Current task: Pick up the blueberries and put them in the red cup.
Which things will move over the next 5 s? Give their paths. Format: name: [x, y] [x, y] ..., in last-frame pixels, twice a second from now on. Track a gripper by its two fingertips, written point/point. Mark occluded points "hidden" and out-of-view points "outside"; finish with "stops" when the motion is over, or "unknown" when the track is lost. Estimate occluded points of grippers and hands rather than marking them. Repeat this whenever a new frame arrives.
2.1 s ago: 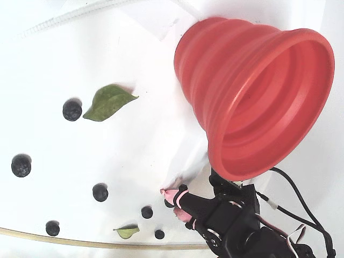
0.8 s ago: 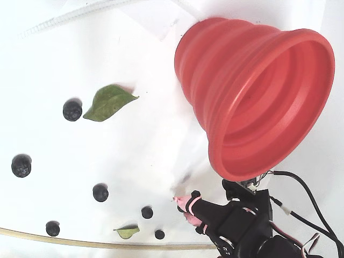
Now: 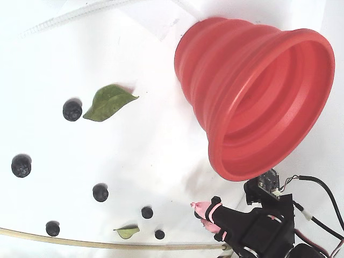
dark blueberry: [200, 213] [216, 215] [228, 213] [247, 211] [266, 209] [288, 189] [280, 150] [240, 110] hidden hidden hidden
red collapsible cup: [256, 96] [256, 96] [261, 86] [260, 87] stops
pink-tipped black gripper: [193, 205]/[203, 221] [210, 207]/[218, 224] [223, 206]/[231, 222] [243, 204]/[249, 220] [263, 201]/[267, 218] [288, 181]/[288, 200] [299, 160]/[296, 180] [289, 160]/[287, 179] [290, 178]/[288, 196] [285, 197]/[284, 214] [260, 215]/[263, 232]

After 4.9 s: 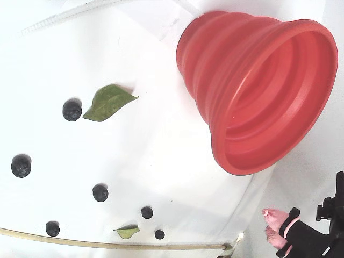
pink-tipped black gripper: [266, 213]/[268, 230] [240, 224]/[245, 242] [208, 241]/[215, 255] [185, 244]/[193, 257] [165, 242]/[175, 257] [155, 234]/[165, 250] [149, 226]/[161, 243] [145, 221]/[157, 237] [138, 215]/[153, 231] [133, 210]/[149, 225] [133, 205]/[148, 220]

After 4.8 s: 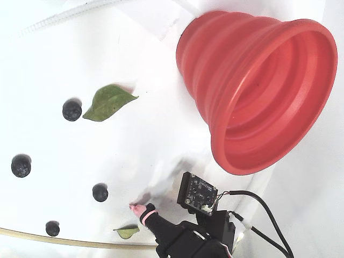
dark blueberry: hidden hidden hidden hidden hidden hidden hidden hidden hidden [237, 221] [264, 201]
red collapsible cup: [259, 89] [259, 89] [259, 89] [259, 89] [259, 89] [259, 88] [261, 84] [262, 80] [258, 90] stops
pink-tipped black gripper: [132, 207]/[148, 222] [134, 203]/[147, 217] [138, 206]/[151, 219] [143, 209]/[155, 221] [146, 218]/[156, 230] [151, 226]/[161, 238] [171, 225]/[181, 237] [190, 224]/[200, 235] [207, 226]/[216, 238] [230, 220]/[238, 231] [258, 199]/[263, 212]

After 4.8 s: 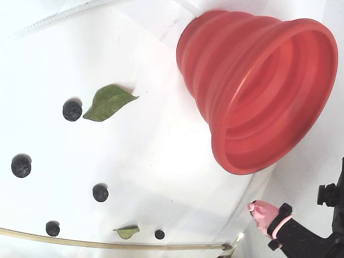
dark blueberry: [257, 209] [275, 189] [292, 169] [305, 153] hidden hidden hidden hidden hidden hidden hidden
pink-tipped black gripper: [251, 207]/[257, 220] [268, 187]/[272, 201] [285, 166]/[286, 182] [296, 156]/[295, 173] [283, 184]/[285, 201] [270, 213]/[274, 229] [259, 235]/[266, 252] outside outside outside [168, 257]/[180, 257]

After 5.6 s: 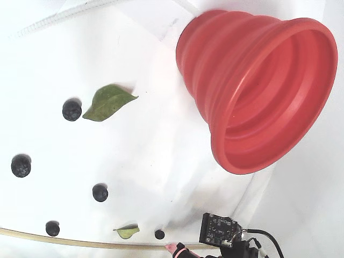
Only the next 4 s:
pink-tipped black gripper: [167, 247]/[180, 257] [159, 242]/[173, 252] [152, 238]/[167, 245] [148, 235]/[164, 243] [145, 233]/[162, 241] [144, 233]/[161, 240] [144, 233]/[160, 240] stops

